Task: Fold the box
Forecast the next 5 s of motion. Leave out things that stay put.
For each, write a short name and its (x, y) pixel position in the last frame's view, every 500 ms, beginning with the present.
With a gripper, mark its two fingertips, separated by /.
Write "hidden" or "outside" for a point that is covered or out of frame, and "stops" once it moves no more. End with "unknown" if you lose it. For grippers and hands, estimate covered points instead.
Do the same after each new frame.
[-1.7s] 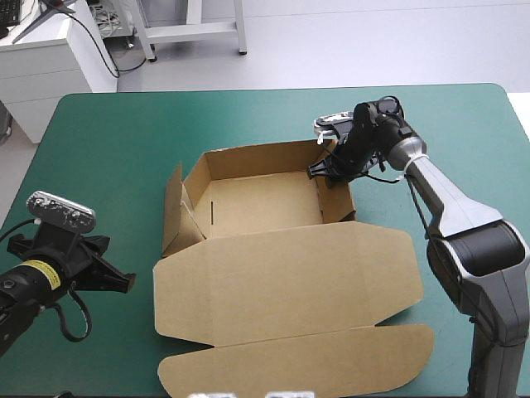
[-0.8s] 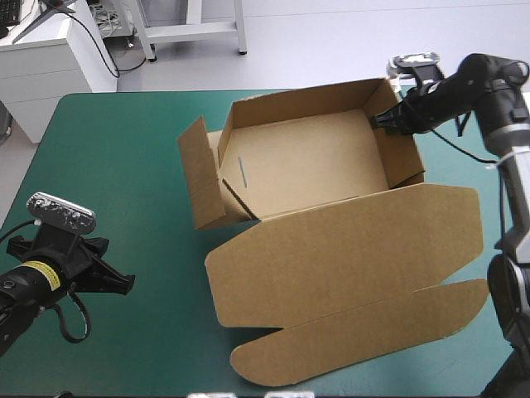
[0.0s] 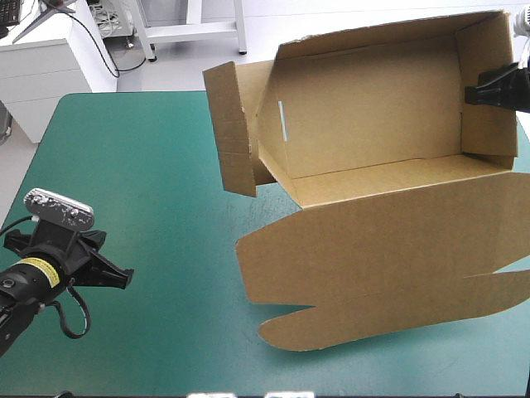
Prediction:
brown cardboard box: (381, 184) (378, 184) (372, 187) (355, 205) (346, 211) (337, 211) (321, 199) (312, 186) (321, 185) (310, 177) (303, 173)
left gripper: (131, 279)/(104, 237) (138, 248)/(124, 225) (144, 219)/(141, 212) (149, 199)/(145, 192) (168, 190)/(163, 183) (188, 184)/(182, 175) (196, 173)/(182, 159) (202, 170)/(184, 156) (223, 173)/(207, 155) (216, 163)/(213, 141) (213, 151)/(217, 129)
right gripper: (466, 95)/(482, 90) (465, 94)/(481, 88) (460, 96)/(474, 89) (438, 110)/(445, 97) (426, 116)/(431, 101) (410, 118)/(417, 103) (357, 113)/(379, 103) (331, 108)/(358, 102) (335, 104)/(361, 99) (332, 100)/(359, 97) (331, 97)/(358, 95)

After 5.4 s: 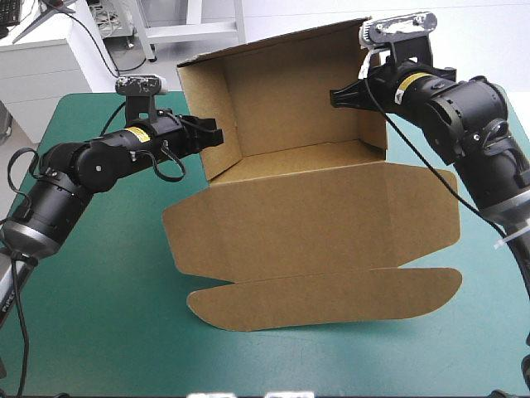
brown cardboard box: (309, 182) (306, 208) (282, 258) (277, 276) (276, 285) (276, 286) (276, 286) (276, 286) (276, 286) (280, 287) (313, 286)
left gripper: (222, 138)/(215, 126) (225, 150)/(214, 142) (222, 181)/(207, 176) (228, 198)/(212, 198) (234, 207)/(217, 214) (217, 172)/(205, 169) (183, 178)/(170, 157) (156, 243)/(139, 216) (163, 317)/(142, 295) (156, 324)/(142, 299) (156, 325)/(141, 299)
right gripper: (331, 99)/(359, 97) (334, 118)/(359, 117) (308, 151)/(331, 153) (295, 173)/(318, 178) (287, 188)/(305, 200) (289, 164)/(302, 177) (309, 142)/(321, 154) (323, 151)/(334, 164) (308, 180)/(320, 193) (302, 191)/(322, 201) (316, 183)/(338, 188)

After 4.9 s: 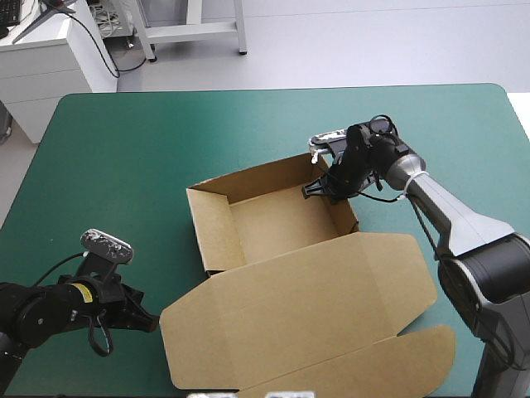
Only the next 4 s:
brown cardboard box: (301, 294) (358, 252) (436, 229) (455, 229) (460, 235) stops
left gripper: (156, 324)/(142, 298) (156, 326)/(141, 299) (154, 324)/(137, 297) (152, 323)/(135, 296) (151, 323)/(133, 294) (151, 323)/(134, 294) (156, 323)/(140, 296) (149, 338)/(136, 301) (147, 367)/(137, 328)
right gripper: (304, 192)/(326, 198) (363, 143)/(386, 145) (469, 135)/(490, 140) (501, 136)/(515, 149) (515, 136)/(522, 156) (509, 102)/(520, 109) (424, 135)/(441, 139) (391, 266)/(405, 248) (402, 345)/(414, 312)

